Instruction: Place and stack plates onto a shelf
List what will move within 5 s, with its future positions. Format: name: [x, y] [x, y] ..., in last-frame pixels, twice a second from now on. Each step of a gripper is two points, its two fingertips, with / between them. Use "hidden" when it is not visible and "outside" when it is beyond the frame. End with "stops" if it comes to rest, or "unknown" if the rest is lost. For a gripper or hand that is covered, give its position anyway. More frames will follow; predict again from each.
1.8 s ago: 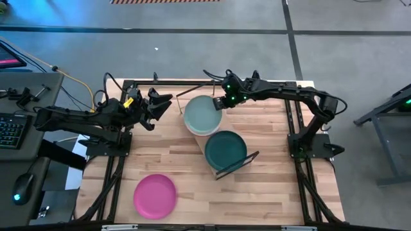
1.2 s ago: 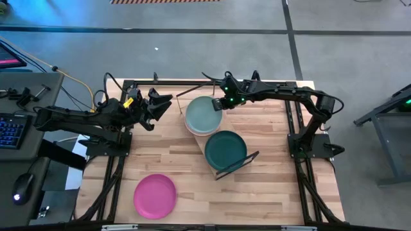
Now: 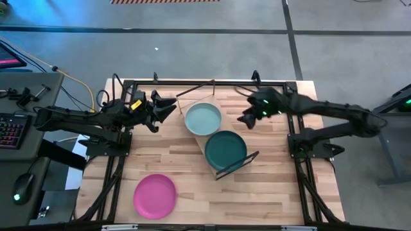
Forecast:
pink plate: [155, 196] [155, 196] [155, 196] [155, 196] [155, 196] [155, 196] [155, 196] [158, 191] [177, 167] [206, 150] [221, 145]
robot's left gripper: [177, 100]/[176, 105] [177, 100]/[177, 106] [177, 100]/[177, 105] [180, 104]/[181, 109] [163, 155]/[164, 162] [154, 171]/[155, 178] [153, 173]/[152, 179] [157, 170]/[157, 171] [169, 142]/[169, 142] [196, 122]/[196, 123] [211, 130]/[211, 130]

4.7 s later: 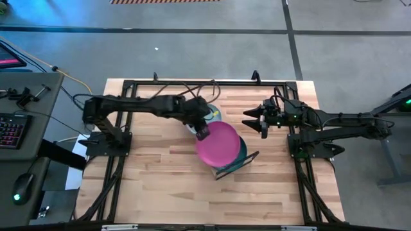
pink plate: [218, 144] [224, 147] [226, 149] stops
robot's left gripper: [207, 125]/[207, 125] [216, 131]/[216, 131] [216, 132]/[217, 132] [216, 127]/[218, 130] [213, 102]/[215, 108] [196, 106]/[196, 112] [189, 104]/[189, 110] [187, 103]/[188, 109] [185, 102]/[185, 109] [185, 108]/[186, 114] [166, 110]/[166, 111]

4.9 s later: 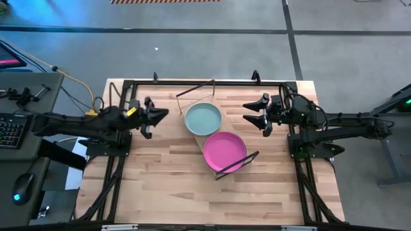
robot's left gripper: [170, 110]/[170, 111] [159, 113]/[159, 113] [161, 116]/[161, 116] [161, 116]/[161, 116] [160, 116]/[160, 116] [162, 122]/[162, 122] [162, 123]/[162, 123] [162, 122]/[162, 122] [162, 122]/[162, 122] [163, 130]/[163, 130] [163, 132]/[163, 132]
robot's right gripper: [243, 116]/[243, 107] [243, 116]/[243, 107] [248, 118]/[248, 110] [261, 123]/[261, 122] [262, 129]/[262, 129] [259, 135]/[259, 135] stops

